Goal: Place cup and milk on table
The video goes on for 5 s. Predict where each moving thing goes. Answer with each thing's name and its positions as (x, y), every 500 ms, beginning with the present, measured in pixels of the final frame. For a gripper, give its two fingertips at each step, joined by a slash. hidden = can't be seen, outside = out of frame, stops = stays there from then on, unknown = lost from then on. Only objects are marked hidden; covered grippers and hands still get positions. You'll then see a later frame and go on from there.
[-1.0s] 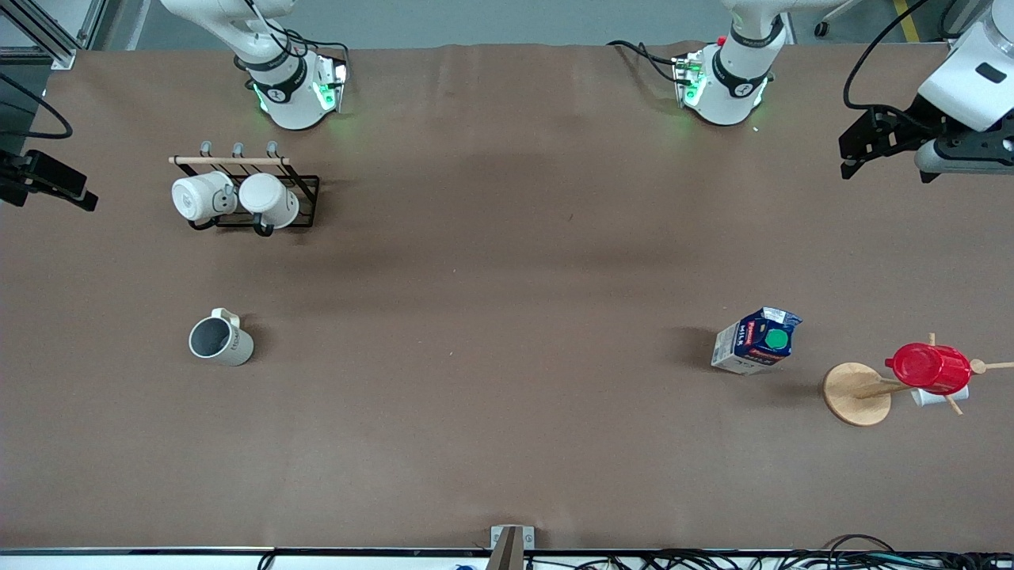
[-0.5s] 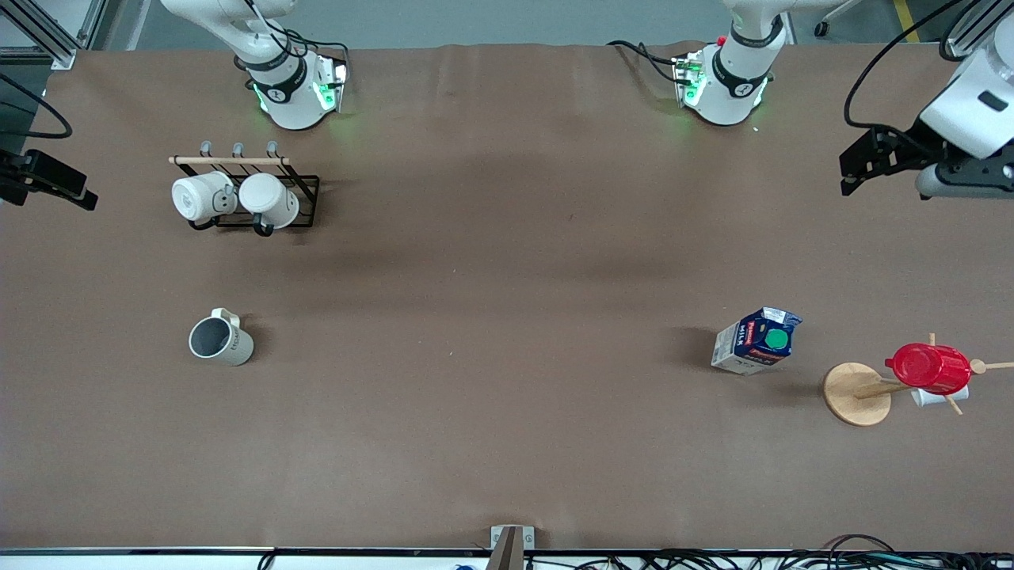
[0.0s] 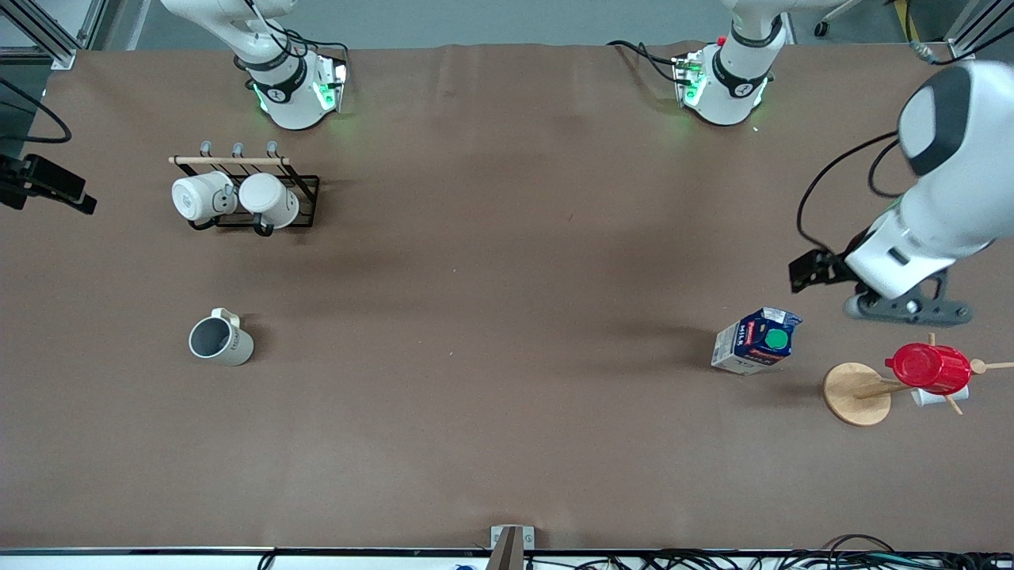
grey mug: (220, 337) (220, 337) (221, 338) (223, 338) (227, 335) (278, 317) (398, 300) (453, 299) (474, 298) (478, 298) (482, 299)
blue and white milk carton: (754, 340) (754, 340) (755, 342) (755, 343) (754, 344) (739, 345) (701, 348) (633, 335) (583, 316) (561, 307) (539, 297)
robot's left gripper: (797, 288)/(857, 293) (766, 330)/(820, 336) (752, 336)/(801, 343) (761, 339)/(783, 342) (771, 339)/(793, 342) (757, 337)/(780, 340) (710, 344)/(733, 346) (638, 325)/(660, 325) (574, 307)/(594, 304) (535, 289)/(554, 284) (531, 286)/(550, 282)
robot's right gripper: (26, 204)/(91, 208) (85, 311)/(139, 308) (158, 342)/(203, 334) (179, 346)/(216, 338) (201, 341)/(203, 341) (250, 321)/(252, 321) (386, 299)/(388, 300) (441, 298)/(444, 298) (456, 295)/(458, 295) (463, 297)/(465, 297) (455, 294)/(477, 299)

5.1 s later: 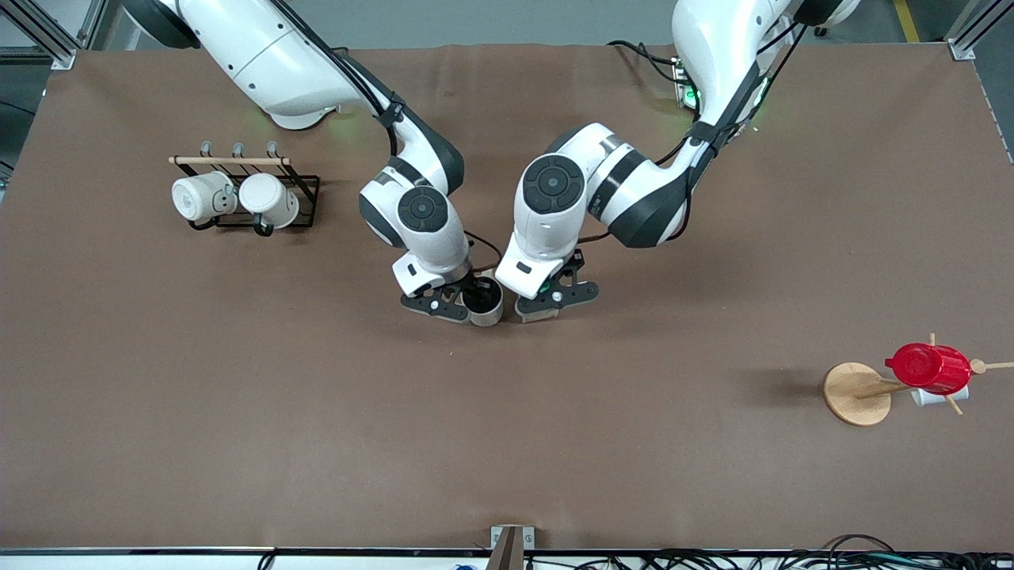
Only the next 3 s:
robot's left gripper: (530, 286)/(549, 282) (523, 290)/(544, 286) (510, 295)/(551, 286) (574, 318)/(626, 302) (760, 287)/(829, 282) (846, 223)/(919, 226) (848, 163)/(919, 167)
robot's right gripper: (451, 294)/(479, 301) (379, 286)/(426, 294) (200, 280)/(256, 293) (80, 219)/(141, 233) (27, 209)/(93, 215) (42, 211)/(105, 221) (46, 212)/(109, 220)

